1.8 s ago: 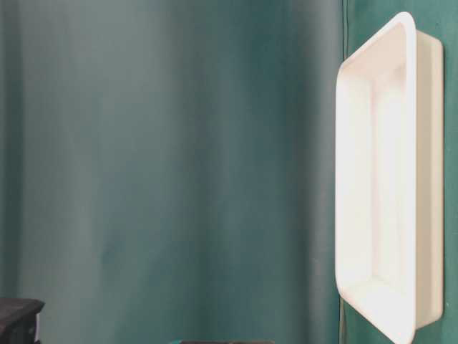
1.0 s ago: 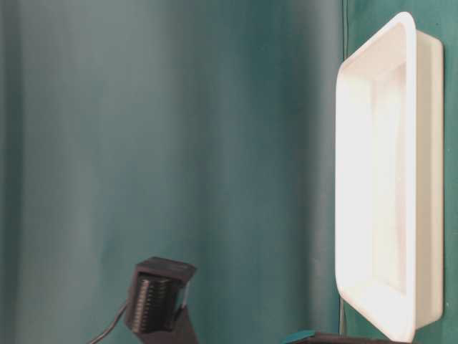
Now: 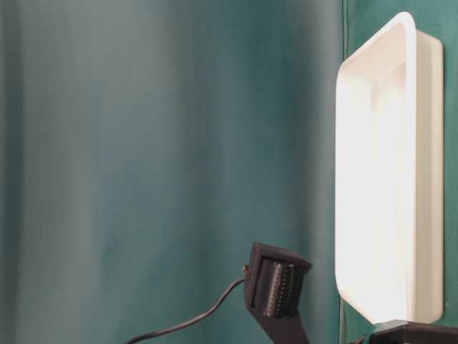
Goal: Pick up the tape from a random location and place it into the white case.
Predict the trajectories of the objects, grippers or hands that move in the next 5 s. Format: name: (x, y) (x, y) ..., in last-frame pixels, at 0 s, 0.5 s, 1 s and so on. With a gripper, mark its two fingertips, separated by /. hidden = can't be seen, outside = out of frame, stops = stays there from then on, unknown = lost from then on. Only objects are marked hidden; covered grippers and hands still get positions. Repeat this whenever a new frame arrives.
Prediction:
black tape roll: hidden hidden hidden hidden (366, 333) (241, 321) (195, 322) (195, 322) (195, 322) (201, 320) (208, 318)
left gripper: outside outside outside outside (379, 343)/(375, 341) (256, 340)/(250, 332) (207, 343)/(203, 334) (207, 343)/(203, 334) (207, 343)/(203, 334) (212, 331)/(208, 324) (217, 319)/(213, 315)

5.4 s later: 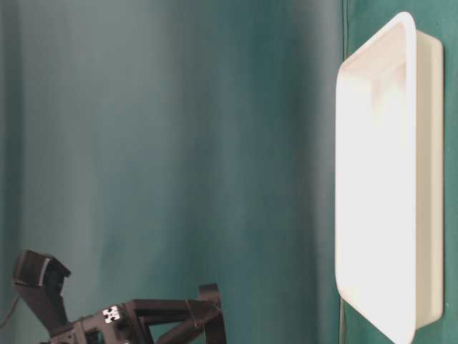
black tape roll: (213, 317) (213, 300) (220, 207) (226, 187) (227, 188) (235, 190) (271, 190) (307, 190) (355, 192) (374, 190) (391, 191)
left gripper: (221, 309)/(218, 307) (220, 289)/(217, 289) (228, 192)/(225, 193) (237, 173)/(233, 175) (238, 176)/(233, 177) (246, 177)/(241, 178) (282, 176)/(278, 178) (319, 176)/(314, 177) (372, 179)/(365, 180) (390, 177)/(383, 178) (399, 177)/(391, 182)

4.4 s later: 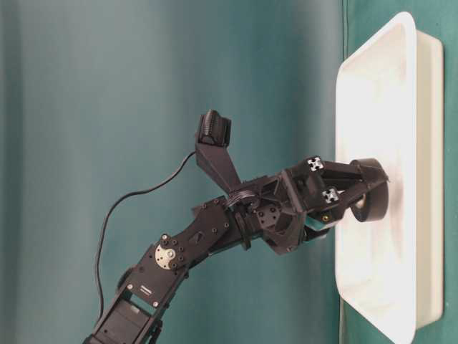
black tape roll: (369, 190) (391, 191) stops
left gripper: (387, 177)/(381, 178) (399, 176)/(392, 181) (397, 181)/(389, 186) (313, 181)/(303, 196) (282, 182)/(272, 193) (290, 183)/(283, 180) (218, 236)/(213, 226) outside outside outside outside

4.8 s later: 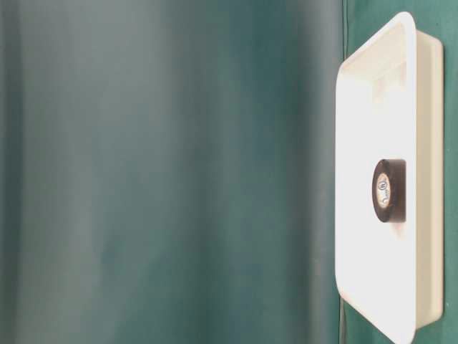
right gripper: outside outside (190, 44)/(203, 1) (199, 96)/(216, 62) (215, 136)/(236, 109) (255, 127)/(278, 97) (279, 118)/(306, 86) (303, 108)/(334, 75) (303, 108)/(334, 75) (302, 110)/(334, 77) (353, 117)/(396, 84)

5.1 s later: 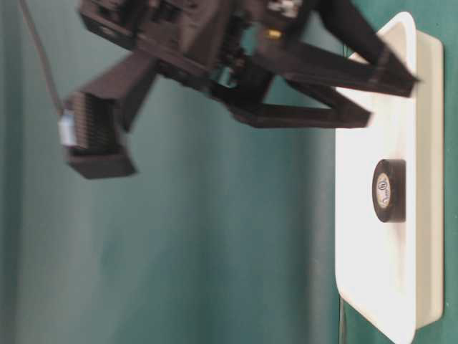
yellow tape roll: hidden hidden hidden hidden hidden (434, 101) (352, 90) (309, 83) stops
right gripper: (369, 119)/(415, 86) (432, 124)/(445, 94) (457, 128)/(457, 100) (457, 128)/(457, 112) (457, 123)/(457, 114) (417, 120)/(426, 109) (324, 110)/(334, 98) (284, 105)/(293, 92) stops

